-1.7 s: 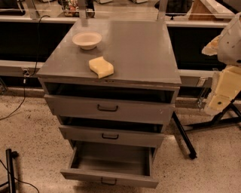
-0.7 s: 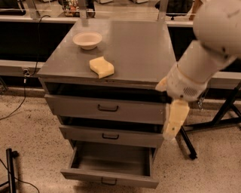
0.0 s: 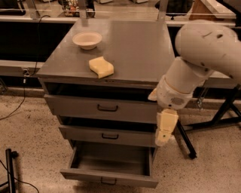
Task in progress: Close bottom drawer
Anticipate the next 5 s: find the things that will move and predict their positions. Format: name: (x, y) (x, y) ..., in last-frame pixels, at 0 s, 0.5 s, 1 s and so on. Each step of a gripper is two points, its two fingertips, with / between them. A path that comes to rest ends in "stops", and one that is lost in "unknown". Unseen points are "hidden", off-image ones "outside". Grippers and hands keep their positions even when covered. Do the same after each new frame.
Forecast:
robot gripper with yellow fingers: (148, 98)/(159, 144) (148, 117)/(156, 169) (148, 127)/(154, 180) (144, 138)/(150, 186) (135, 160)/(140, 191) (132, 157)/(135, 191) (129, 156)/(130, 191) (122, 156)/(121, 191) (121, 159)/(118, 191) (121, 163)/(118, 191) (122, 164)/(118, 191)

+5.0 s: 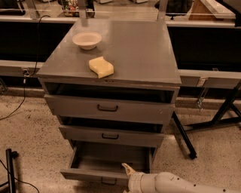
grey drawer with black handle: (111, 164) (111, 164) (111, 164) (111, 164) (111, 164) (111, 164) (111, 164) (111, 164) (111, 162) (111, 158) (112, 152)
robot gripper with yellow fingers: (122, 164)/(118, 191) (119, 175)/(117, 191) (120, 184)/(118, 191) (121, 189)/(121, 191) (121, 188)/(121, 190) (123, 185)/(123, 187) (124, 183)/(124, 185) (125, 183)/(125, 185) (126, 180)/(126, 182) (128, 175)/(127, 177) (130, 165)/(129, 167)

